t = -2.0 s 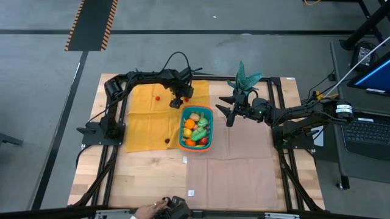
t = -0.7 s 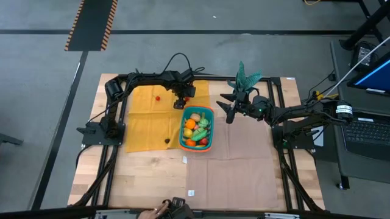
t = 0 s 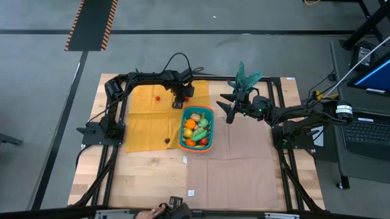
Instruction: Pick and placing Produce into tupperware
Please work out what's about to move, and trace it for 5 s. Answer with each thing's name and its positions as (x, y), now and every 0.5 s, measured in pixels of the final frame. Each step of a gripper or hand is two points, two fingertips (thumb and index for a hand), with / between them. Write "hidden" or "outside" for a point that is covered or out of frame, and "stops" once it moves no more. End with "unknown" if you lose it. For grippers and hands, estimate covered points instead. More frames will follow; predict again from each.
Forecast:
red strawberry: (186, 99) (193, 92) (193, 92) (193, 92) (193, 92) (193, 92) (193, 92) (193, 92) (193, 92) hidden hidden
human hand: (160, 212)/(165, 206) (158, 211)/(163, 205) (157, 209)/(161, 202) outside outside outside outside (165, 201)/(170, 194) (166, 199)/(172, 193) stops
robot's left gripper: (185, 97)/(184, 101) (183, 96)/(183, 97) (183, 92)/(182, 95) (188, 91)/(188, 92) (186, 89)/(187, 90) stops

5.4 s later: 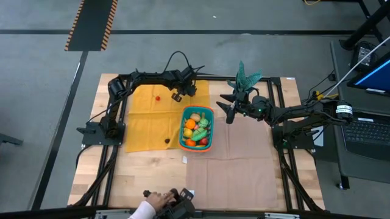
red strawberry: hidden hidden hidden hidden (185, 80) (180, 88) (179, 99) (179, 109) (183, 116) (190, 117) (192, 117)
human hand: (169, 201)/(174, 195) (168, 202)/(172, 195) (166, 202)/(170, 196) (156, 203)/(161, 196) outside outside outside outside outside outside outside
robot's left gripper: (189, 87)/(187, 90) (190, 89)/(189, 91) (189, 90)/(188, 90) (185, 83)/(185, 83) (183, 80)/(183, 80) (176, 89)/(176, 89) (171, 102)/(171, 102) (175, 115)/(175, 115) (179, 118)/(179, 118) (189, 119)/(189, 119) (188, 118)/(188, 118)
robot's right gripper: (217, 102)/(220, 95) (217, 102)/(220, 96) (217, 102)/(220, 96) (217, 102)/(220, 96) (217, 102)/(220, 96) (217, 102)/(220, 96) (217, 102)/(220, 95) (217, 102)/(220, 95) (216, 103)/(220, 96) (215, 111)/(216, 104) (215, 112)/(216, 105)

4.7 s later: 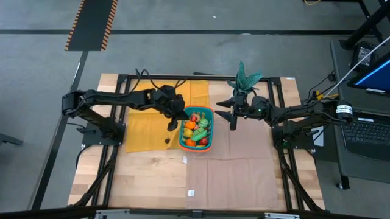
red strawberry: (193, 118) (192, 118) (194, 127) stops
robot's left gripper: (190, 119)/(190, 119) (189, 119)/(189, 119) (191, 125)/(191, 125) (191, 118)/(191, 121) (178, 108)/(178, 109) (163, 100)/(163, 100) (157, 94)/(158, 95) (158, 92)/(159, 94) (156, 92)/(158, 98) (155, 92)/(157, 99) (158, 95)/(159, 103)

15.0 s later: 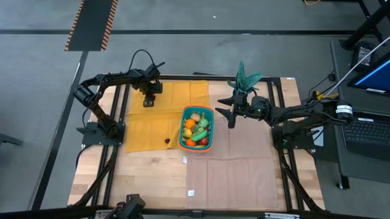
small round red berry: (154, 97) hidden hidden hidden hidden hidden hidden (179, 98) (188, 105) (192, 111) (195, 114)
robot's left gripper: (154, 94)/(154, 100) (153, 97)/(153, 102) (152, 96)/(152, 100) (152, 95)/(152, 98) (159, 93)/(159, 96) (162, 97)/(163, 100) (168, 100)/(168, 103) (183, 98)/(182, 101) (190, 105)/(189, 108) (195, 113)/(194, 116) (196, 114)/(196, 117)

